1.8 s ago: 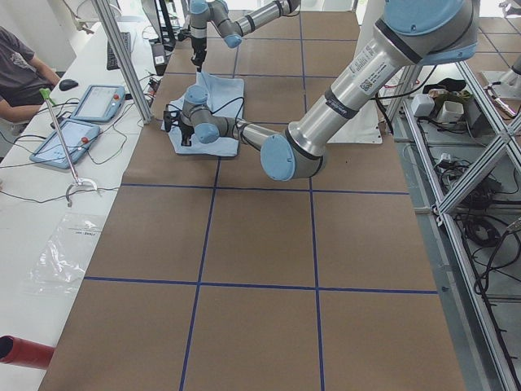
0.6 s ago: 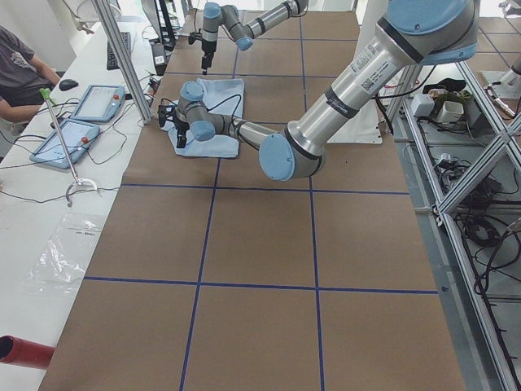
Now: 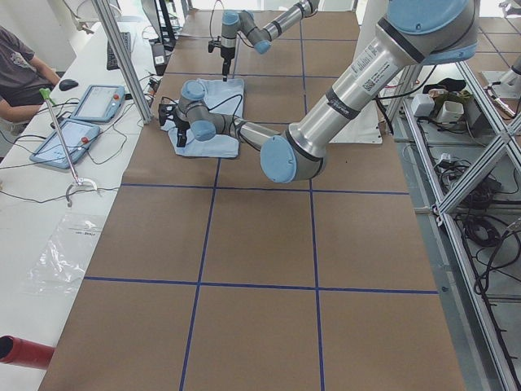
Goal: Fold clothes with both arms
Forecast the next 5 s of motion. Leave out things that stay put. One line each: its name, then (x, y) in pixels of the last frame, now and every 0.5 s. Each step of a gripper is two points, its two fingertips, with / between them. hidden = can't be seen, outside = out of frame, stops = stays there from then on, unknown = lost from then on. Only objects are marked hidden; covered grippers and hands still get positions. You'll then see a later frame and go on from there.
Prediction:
light blue shirt: (207, 119) (207, 119) (207, 119) (207, 119) (209, 118) (224, 108) (244, 98) (261, 94) (273, 95) (278, 95) (278, 95)
robot's left gripper: (179, 146)/(179, 129) (179, 146)/(179, 129) (179, 145)/(179, 127) (180, 145)/(179, 128) (180, 146)/(179, 129) (181, 146)/(180, 129) (182, 146)/(182, 128) (186, 142)/(185, 124) (191, 140)/(190, 122) (211, 133)/(210, 116) (246, 129)/(241, 114)
robot's right gripper: (226, 82)/(228, 75) (232, 85)/(234, 78) (236, 85)/(238, 79) (238, 86)/(239, 82) (241, 84)/(241, 83) (252, 74)/(252, 74) (281, 64)/(281, 64) (316, 66)/(316, 66) (327, 69)/(325, 69) (306, 62)/(299, 63) (287, 57)/(280, 58)

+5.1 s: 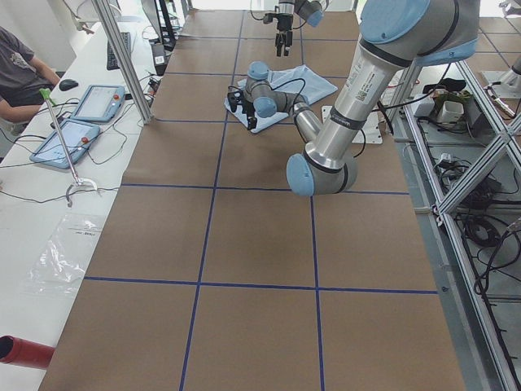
light blue shirt: (278, 95) (278, 95) (278, 95) (278, 96) (276, 97) (271, 99) (256, 106) (246, 110) (241, 112) stops
robot's left gripper: (249, 130)/(245, 115) (255, 134)/(251, 120) (255, 133)/(252, 123) (256, 132)/(253, 124) (254, 126)/(254, 126) (237, 127)/(237, 127) (212, 129)/(212, 129) (188, 132)/(188, 132) (183, 130)/(183, 130) (182, 132)/(182, 128) (178, 134)/(180, 119)
robot's right gripper: (286, 57)/(279, 58) (282, 58)/(275, 58) (281, 58)/(275, 58) (280, 58)/(274, 58) (279, 57)/(273, 57) (277, 56)/(271, 56) (275, 55)/(270, 54) (275, 55)/(270, 54) (274, 55)/(269, 55) (274, 56)/(269, 55) (268, 61)/(264, 59)

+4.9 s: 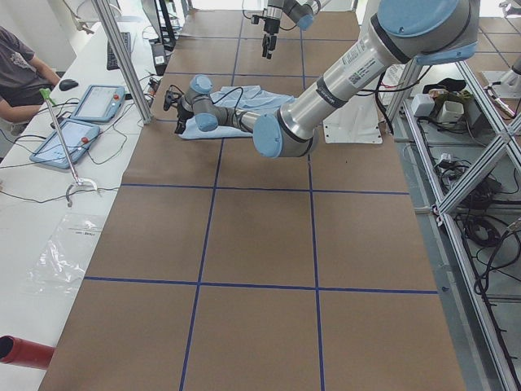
robot's left gripper: (177, 133)/(180, 119) (187, 145)/(191, 129) (206, 142)/(211, 125) (214, 136)/(219, 119) (215, 136)/(219, 119) (215, 136)/(219, 119) (214, 135)/(219, 117) (215, 133)/(219, 115) (215, 129)/(220, 111) (216, 129)/(221, 112) (238, 130)/(238, 112)
robot's right gripper: (269, 60)/(264, 58) (266, 72)/(263, 67) (275, 90)/(271, 81) (283, 103)/(277, 91) (285, 105)/(279, 93) (285, 105)/(280, 93) (284, 105)/(279, 93) (278, 99)/(272, 86) (275, 84)/(270, 71) (267, 79)/(262, 67) (267, 76)/(262, 66)

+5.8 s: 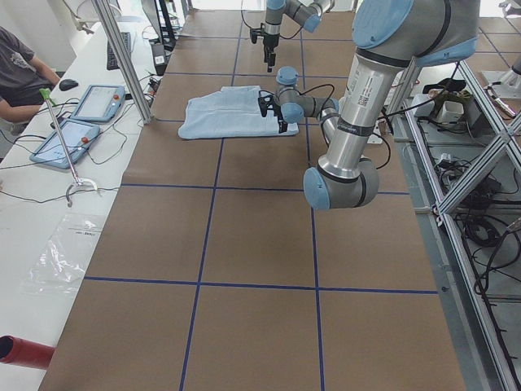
robot's left gripper: (281, 132)/(276, 117) (292, 134)/(287, 119) (293, 134)/(289, 121) (294, 133)/(291, 123) (295, 133)/(291, 124) (294, 134)/(291, 125) (295, 134)/(292, 126) (294, 135)/(292, 128) (294, 132)/(293, 129) (293, 128)/(293, 128) (292, 128)/(292, 128)
robot's right gripper: (270, 73)/(267, 64) (270, 73)/(267, 64) (270, 72)/(267, 64) (270, 72)/(267, 64) (269, 72)/(267, 63) (269, 72)/(267, 63) (269, 72)/(267, 63) (269, 72)/(267, 63) (269, 71)/(267, 63) (270, 70)/(269, 62) (278, 80)/(281, 72)

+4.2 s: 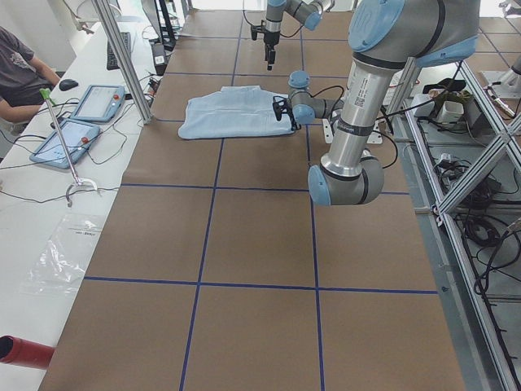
robot's right gripper: (270, 71)/(267, 62) (272, 72)/(273, 64) (282, 86)/(287, 78) (285, 94)/(293, 86) (286, 100)/(296, 91) (288, 104)/(297, 95) stops

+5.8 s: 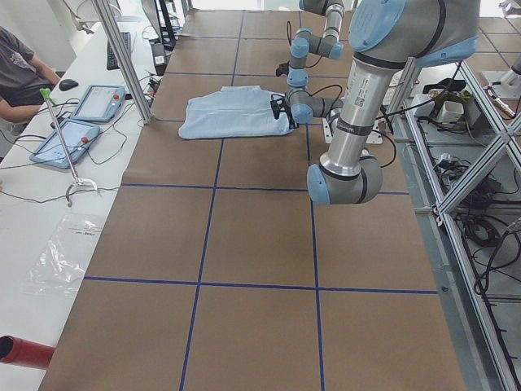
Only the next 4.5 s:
light blue shirt: (238, 114) (238, 114) (238, 114) (238, 113) (239, 112) (252, 113) (265, 113) (272, 114) (272, 115) (267, 116)
robot's left gripper: (291, 128)/(291, 128) (291, 128)/(291, 128) (291, 128)/(291, 128) (291, 127)/(291, 126) (293, 119)/(293, 119) (299, 110)/(299, 110) (314, 104)/(314, 104) (323, 101)/(323, 101) (313, 106)/(313, 106) (284, 110)/(284, 110)
robot's right gripper: (291, 106)/(296, 101) (291, 105)/(295, 101) (292, 103)/(293, 102) (292, 101)/(293, 101) (293, 99)/(293, 99) (298, 94)/(299, 94) (314, 88)/(314, 88) (322, 79)/(322, 79) (305, 83)/(306, 83) (283, 86)/(284, 86)

